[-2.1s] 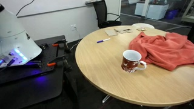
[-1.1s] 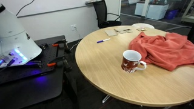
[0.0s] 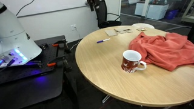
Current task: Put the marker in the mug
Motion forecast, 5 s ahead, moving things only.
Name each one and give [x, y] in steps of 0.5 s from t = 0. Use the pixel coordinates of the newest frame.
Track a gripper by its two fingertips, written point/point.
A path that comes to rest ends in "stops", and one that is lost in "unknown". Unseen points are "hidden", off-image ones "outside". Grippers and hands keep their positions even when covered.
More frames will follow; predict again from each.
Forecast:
gripper: [98, 12]/[93, 11] [103, 21]/[98, 19] [105, 26]/[100, 24] [105, 27]/[100, 24] [106, 31]/[101, 28] [109, 36]/[104, 32] [110, 38]/[105, 35] [110, 40]/[106, 37] [109, 42]/[106, 39] [108, 40]/[108, 40] [110, 39]/[109, 38]

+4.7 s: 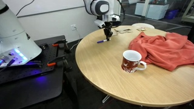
white marker with blue cap: [104, 41] [107, 35] [111, 27] [114, 19] [119, 16] [126, 17] [130, 19] [132, 21] [134, 22] [138, 24] [144, 27]
gripper: [108, 40]/[108, 40] [112, 35]/[111, 35] [116, 25]/[115, 25] [123, 15]/[122, 15] [123, 15]/[122, 14] [132, 15]/[132, 14] [141, 16]/[141, 16] [143, 19]/[143, 19] [140, 18]/[141, 19] [143, 17]/[145, 17] [148, 24]/[150, 23]

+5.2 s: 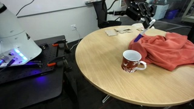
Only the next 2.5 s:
white marker with blue cap: [145, 31] [146, 37] [145, 43] [142, 48] [135, 59] [132, 61]
gripper: [148, 27]/[151, 27] [149, 34]/[152, 34] [149, 39]/[151, 39] [146, 44]/[148, 45] [140, 46]/[146, 47] [136, 40]/[151, 41]

